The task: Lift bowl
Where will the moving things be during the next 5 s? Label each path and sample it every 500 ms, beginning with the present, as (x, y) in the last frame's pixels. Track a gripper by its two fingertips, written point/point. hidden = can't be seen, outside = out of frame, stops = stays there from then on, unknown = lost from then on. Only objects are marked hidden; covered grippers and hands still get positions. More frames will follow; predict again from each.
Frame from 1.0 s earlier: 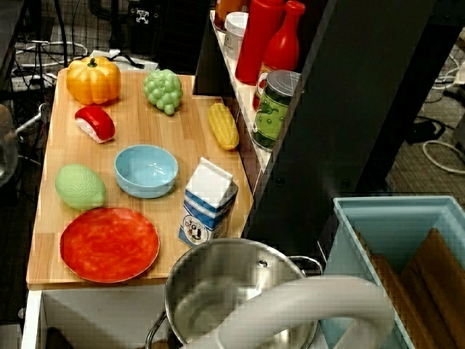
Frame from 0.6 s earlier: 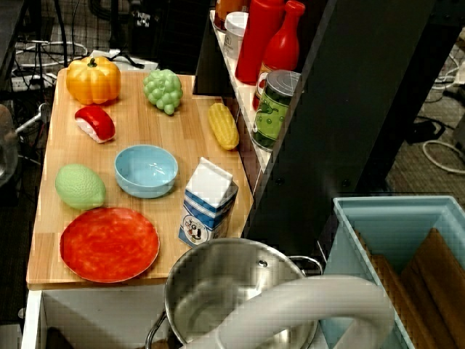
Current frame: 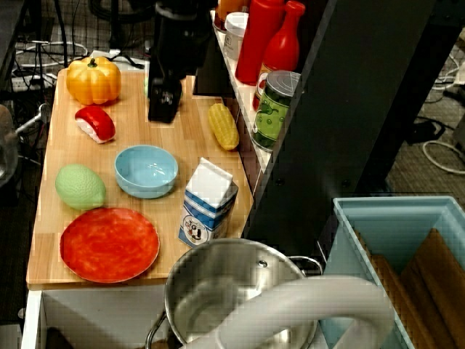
light blue bowl: (146, 171) (146, 171) (146, 171) (146, 171) (146, 171) (146, 171) (146, 171) (146, 171) (144, 170) (140, 142) (136, 98)
black robot gripper: (160, 121)/(164, 95) (140, 137)/(146, 110) (131, 140)/(134, 115) (140, 141)/(138, 116) (150, 142)/(142, 118) (152, 149)/(144, 125) (150, 160)/(143, 135) (145, 167)/(142, 144) (140, 160)/(139, 151) (139, 131)/(138, 126) (137, 90)/(136, 84)

